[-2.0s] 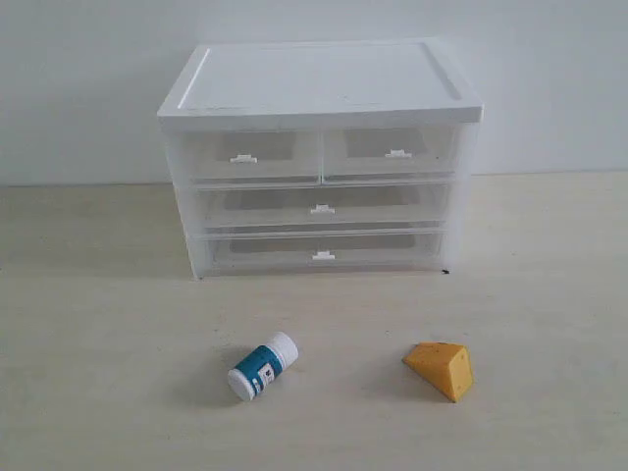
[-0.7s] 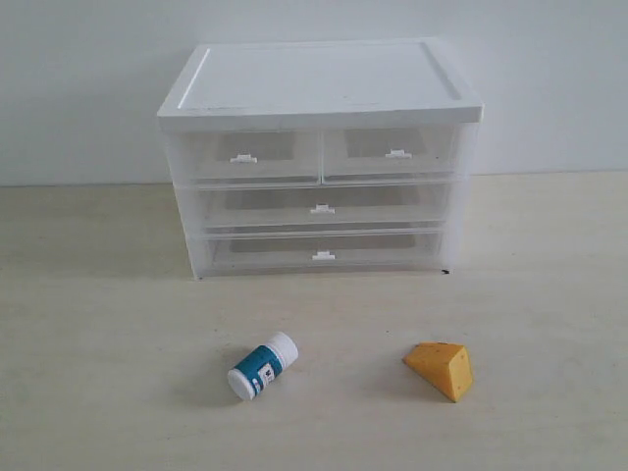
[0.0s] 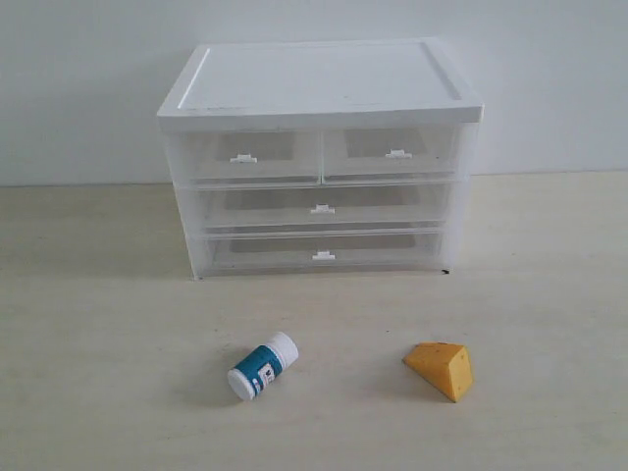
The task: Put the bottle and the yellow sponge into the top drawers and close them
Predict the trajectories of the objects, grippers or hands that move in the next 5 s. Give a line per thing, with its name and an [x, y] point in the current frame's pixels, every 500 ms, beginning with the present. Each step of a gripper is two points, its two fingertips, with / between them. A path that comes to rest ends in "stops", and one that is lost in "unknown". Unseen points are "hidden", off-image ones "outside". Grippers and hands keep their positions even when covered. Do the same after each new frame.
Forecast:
robot's left gripper: outside [37, 282]/[39, 279] [173, 169]/[174, 166] [206, 150]/[207, 148] [217, 147]/[218, 145] [226, 148]/[228, 146] [226, 148]/[229, 145] [223, 157]/[238, 138] stops
robot's right gripper: outside outside outside [481, 183]/[481, 183] [403, 166]/[408, 185] [393, 146]/[396, 178] [394, 129]/[396, 160] [394, 143]/[400, 173] [396, 144]/[402, 169] [394, 152]/[395, 153] [393, 180]/[393, 181]

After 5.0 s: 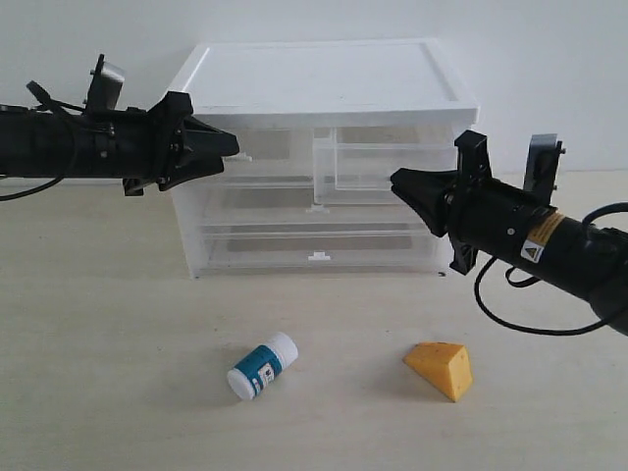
yellow sponge wedge: [443, 368] [443, 368] [443, 368] [443, 368] [443, 368] [443, 368] [443, 366] [442, 366] [441, 366] [383, 373] [393, 227]
small clear plastic drawer: [389, 161] [394, 176] [395, 183] [398, 194] stops
robot's left gripper: [222, 160]/[237, 141] [220, 163]/[236, 145] [219, 166]/[236, 149] [219, 168]/[235, 151] stops
robot's right gripper: [393, 180]/[393, 181] [395, 206]/[396, 207] [399, 218]/[399, 218] [391, 223]/[406, 243] [407, 307]/[441, 307] [425, 358]/[457, 343] [438, 350]/[471, 331] [427, 348]/[458, 329] [425, 372]/[453, 354] [390, 391]/[405, 379] [358, 263]/[369, 256]

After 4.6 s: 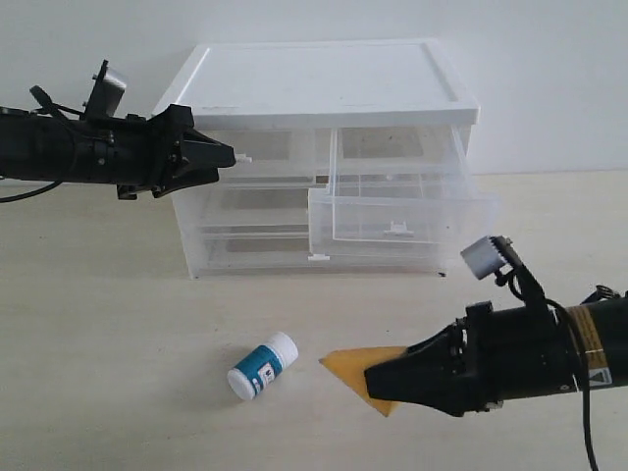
yellow sponge wedge: [372, 375] [398, 190] [415, 116] [416, 209] [416, 209] [416, 209] [416, 204] [416, 177] [407, 154] [404, 145] [404, 144]
small clear plastic drawer: [398, 195] [398, 195] [399, 196] [400, 197] [400, 197] [400, 197] [401, 193] [405, 173] [394, 155] [388, 149] [388, 149]
robot's right gripper: [367, 381]/[379, 369] [360, 207]/[371, 203] [416, 108]/[439, 117] [386, 99]/[417, 118] [387, 193]/[387, 194] [449, 246]/[449, 246] [437, 228]/[437, 228] [439, 173]/[439, 173] [426, 145]/[427, 146] [416, 137]/[417, 137] [396, 180]/[396, 180]

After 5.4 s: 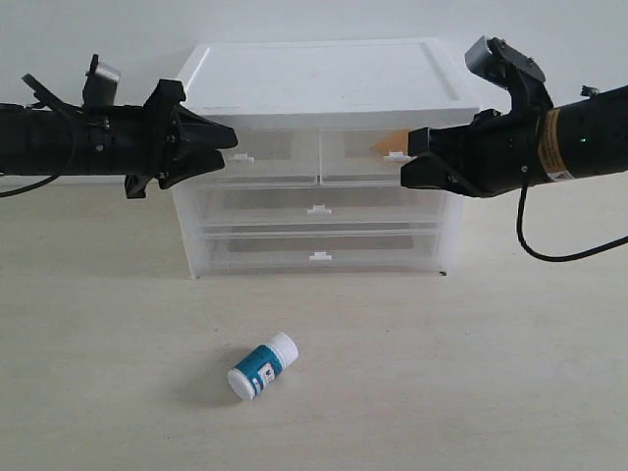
small clear plastic drawer: [243, 152] [243, 152] [243, 152] [243, 152] [243, 152] [243, 152] [244, 154] [244, 168] [241, 187] [242, 197] [244, 198]
robot's left gripper: [225, 159]/[238, 137] [227, 160]/[240, 137] [225, 163]/[239, 141] [236, 181]/[248, 158] [244, 168]/[253, 143] [244, 164]/[247, 158] [245, 167]/[248, 161] [246, 188]/[248, 183] [240, 228]/[241, 224] [240, 250]/[241, 246] [240, 252]/[243, 243]
robot's right gripper: [400, 177]/[400, 177] [384, 155]/[399, 158] [374, 145]/[404, 149] [374, 143]/[404, 147] [374, 143]/[404, 147] [374, 143]/[403, 148] [374, 143]/[404, 148] [375, 144]/[405, 147] [375, 144]/[406, 147] [374, 144]/[404, 147] [365, 145]/[395, 148]

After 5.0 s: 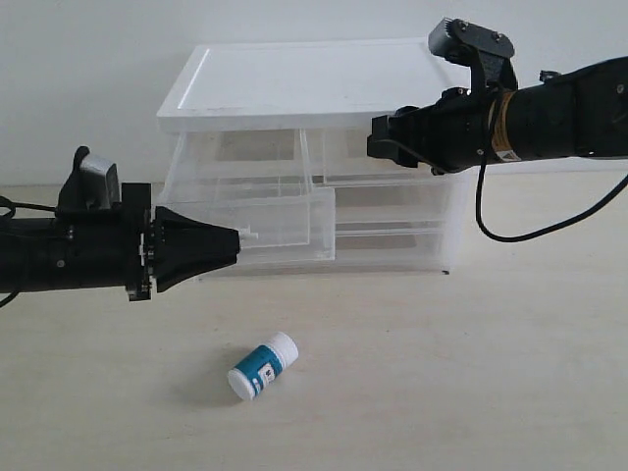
white bottle with teal label: [263, 366] [263, 366] [263, 366] [263, 366] [263, 366] [263, 366] [263, 366] [263, 366] [263, 366] [263, 366] [298, 388]
robot's left gripper: [240, 252]/[243, 243] [228, 312]/[245, 296] [210, 398]/[237, 397] [186, 398]/[201, 403] [206, 408]/[224, 422] [212, 357]/[239, 376] [234, 342]/[270, 365] [242, 339]/[277, 360] [246, 348]/[277, 367] [248, 371]/[274, 386] [285, 396]/[313, 418]
robot's right gripper: [365, 145]/[395, 148] [369, 157]/[399, 158] [372, 160]/[401, 160] [373, 160]/[402, 160] [372, 160]/[402, 161] [372, 162]/[401, 162] stops

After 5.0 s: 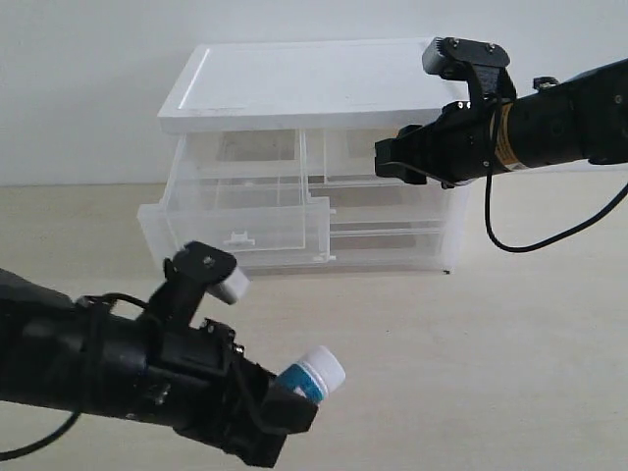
white bottle with teal label: [298, 388] [194, 124] [228, 167] [256, 203] [262, 211] [263, 213] [263, 213] [263, 213] [257, 173] [259, 163] [259, 163]
small clear plastic drawer: [239, 200] [239, 200] [239, 200] [239, 200] [239, 200] [239, 200] [239, 200] [239, 200] [239, 172] [240, 164] [240, 164]
robot's left gripper: [285, 396]/[313, 418] [175, 135]/[215, 149] [213, 147]/[245, 159] [178, 101]/[231, 118] [71, 109]/[76, 110] [95, 294]/[99, 295] [138, 293]/[142, 293] [196, 269]/[199, 270] [205, 173]/[209, 174] [173, 169]/[176, 170] [200, 202]/[203, 203]
robot's right gripper: [372, 166]/[402, 165] [370, 167]/[400, 166] [364, 167]/[393, 167] [359, 172]/[388, 172] [372, 181]/[372, 181] [368, 275]/[368, 275] [288, 278]/[288, 278] [286, 263]/[286, 263] [278, 185]/[278, 185] [274, 184]/[274, 184] [291, 215]/[291, 215]

